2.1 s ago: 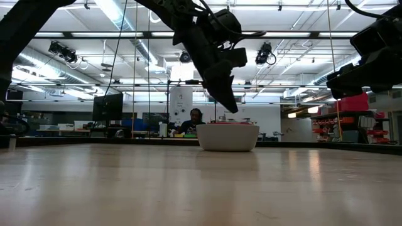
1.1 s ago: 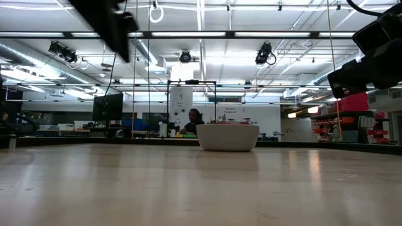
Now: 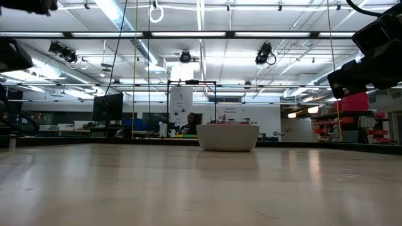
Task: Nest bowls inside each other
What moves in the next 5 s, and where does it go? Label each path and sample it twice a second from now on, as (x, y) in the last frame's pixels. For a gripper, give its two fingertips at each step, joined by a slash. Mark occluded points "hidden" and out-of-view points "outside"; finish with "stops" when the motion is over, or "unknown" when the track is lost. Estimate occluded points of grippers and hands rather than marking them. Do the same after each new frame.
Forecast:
blue bowl: hidden hidden hidden hidden (9, 84) (105, 71) (126, 17) (94, 12) (113, 36) (166, 61) (214, 77)
robot's left gripper: outside outside outside outside outside (126, 55)/(126, 55) (147, 15)/(147, 15) (102, 25)/(102, 25) (119, 39)/(119, 39) (165, 57)/(165, 57) (220, 82)/(220, 82)

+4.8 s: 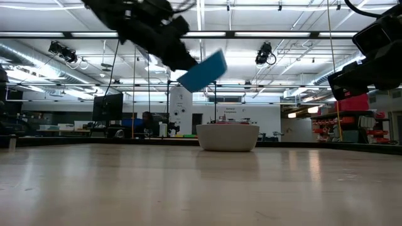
blue bowl: (203, 72) (232, 83) (228, 98) (231, 101) (227, 112) (226, 127) stops
robot's left gripper: (202, 69)/(202, 69) (232, 81)/(232, 81) (228, 96)/(228, 96) (233, 98)/(233, 98) (231, 104)/(231, 104) (226, 124)/(226, 124) (233, 118)/(234, 117) (239, 75)/(241, 70) outside outside (58, 30)/outside
robot's right gripper: (352, 76)/(337, 83) (352, 77)/(337, 83) (356, 74)/(340, 82) (356, 74)/(340, 82) (356, 74)/(340, 82) (363, 70)/(345, 79) (363, 70)/(346, 79) (362, 70)/(346, 79) (369, 51)/(350, 61) outside outside/(391, 21)

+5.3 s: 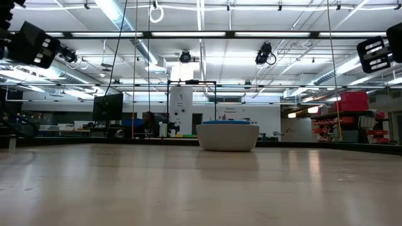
robot's left gripper: (27, 42)/outside outside outside outside (76, 45)/(34, 28) (96, 60)/(66, 48) (95, 61)/(65, 47) (94, 60)/(63, 47) (94, 69)/(63, 56) stops
robot's right gripper: outside outside outside outside outside outside outside/(388, 38) (360, 64)/(338, 69) (328, 73)/(315, 76) (349, 40)/(330, 46) (357, 41)/(334, 48)

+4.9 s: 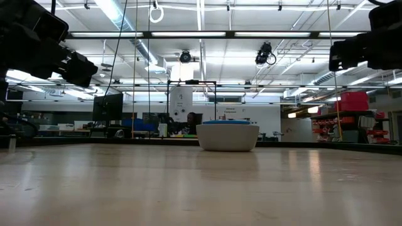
robot's left gripper: (94, 71)/(63, 58) (93, 71)/(63, 57) (93, 71)/(62, 57) (93, 71)/(62, 57) (94, 69)/(64, 54) (98, 48)/(72, 32) (104, 51)/(83, 37) (105, 52)/(87, 36) stops
robot's right gripper: (358, 39)/(335, 46) (342, 38)/(323, 46) (333, 46)/(314, 52) (347, 48)/(322, 55) (354, 53)/(326, 62) (353, 53)/(327, 62) (336, 56)/(320, 62) (332, 57)/(318, 62) stops

